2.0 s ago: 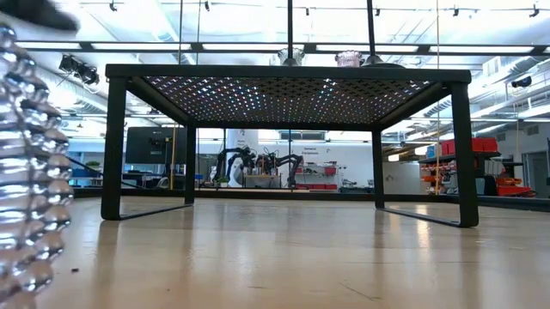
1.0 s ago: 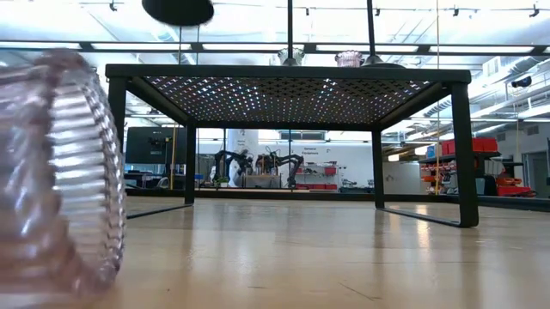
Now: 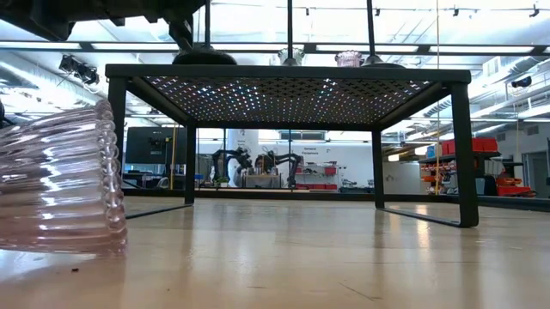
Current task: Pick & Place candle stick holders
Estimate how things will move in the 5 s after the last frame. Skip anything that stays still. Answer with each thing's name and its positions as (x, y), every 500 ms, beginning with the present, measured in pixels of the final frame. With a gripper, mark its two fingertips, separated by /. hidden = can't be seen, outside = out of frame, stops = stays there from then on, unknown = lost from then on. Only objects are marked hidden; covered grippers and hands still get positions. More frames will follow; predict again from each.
pink ribbed glass candle holder: (53, 183) (53, 181) (50, 177) (44, 172) (39, 167) (41, 167) (48, 169) (50, 173) (51, 177) (50, 174) (46, 167)
robot's left gripper: outside outside outside outside outside outside (23, 19)/outside outside outside outside outside

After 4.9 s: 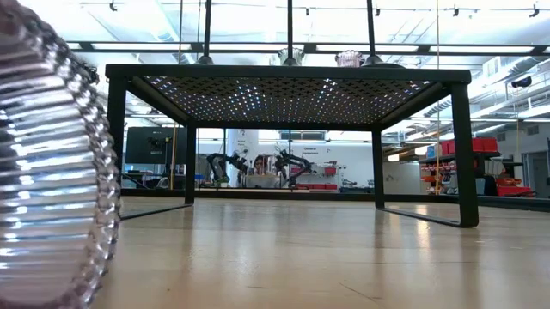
pink ribbed glass candle holder: (46, 167) (45, 163) (38, 163) (72, 161) (107, 160) (128, 172) (111, 180) (50, 179) hidden hidden (28, 120)

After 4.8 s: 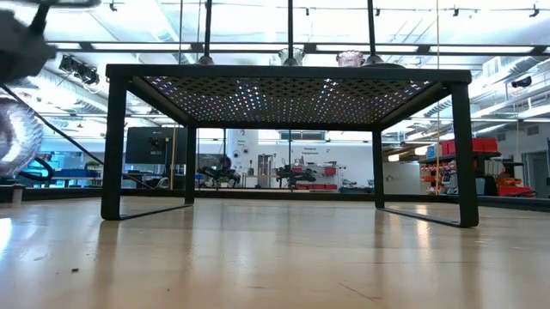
pink ribbed glass candle holder: (10, 136) (55, 95) (95, 78) (108, 83) (125, 77) (144, 63) (146, 62) (169, 51) (187, 40) (200, 28) (212, 16)
robot's left gripper: outside outside (78, 89)/(71, 90) (93, 94)/(87, 95) (107, 90)/(102, 92) (125, 73)/(123, 74) (126, 74)/(124, 72) (145, 81)/(141, 82) (172, 49)/(169, 48) (174, 56)/(171, 56) (197, 31)/(193, 31)
robot's right gripper: outside outside outside outside outside outside outside outside outside outside/(301, 5) (259, 4)/(264, 17)

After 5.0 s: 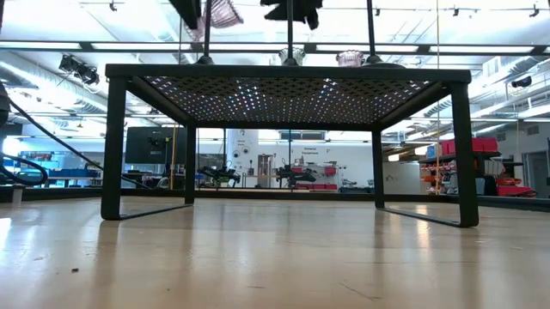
pink ribbed glass candle holder: (212, 16) (217, 15) (222, 13) (226, 11) (225, 7) (223, 3) hidden hidden hidden hidden hidden
robot's left gripper: (197, 31)/(193, 31) (205, 27)/(201, 27) (211, 28)/(206, 29) (211, 28)/(206, 29) (210, 24)/(205, 25) outside outside outside outside outside outside
robot's right gripper: (259, 4)/(264, 17) outside/(254, 8) (240, 4)/(245, 18) (241, 5)/(241, 7) (243, 4)/(243, 4) outside outside outside outside outside outside

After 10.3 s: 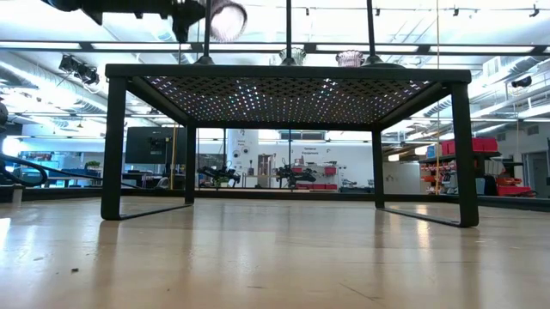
pink ribbed glass candle holder: (223, 19) (217, 42) (217, 54) (219, 59) stops
robot's left gripper: (222, 1)/outside (219, 31)/(217, 17) (233, 63)/(231, 52) (238, 68)/(234, 58) (238, 70)/(232, 51) (233, 37)/(224, 15) (178, 22)/outside (153, 53)/(137, 35) (161, 86)/(147, 68) (155, 113)/(139, 94) (155, 114)/(138, 95)
robot's right gripper: outside outside outside outside (347, 12)/(349, 14) (372, 35)/(373, 38) (394, 49)/(393, 53) (402, 59)/(401, 63) (407, 87)/(406, 91) (407, 97)/(407, 100) (408, 95)/(407, 98)

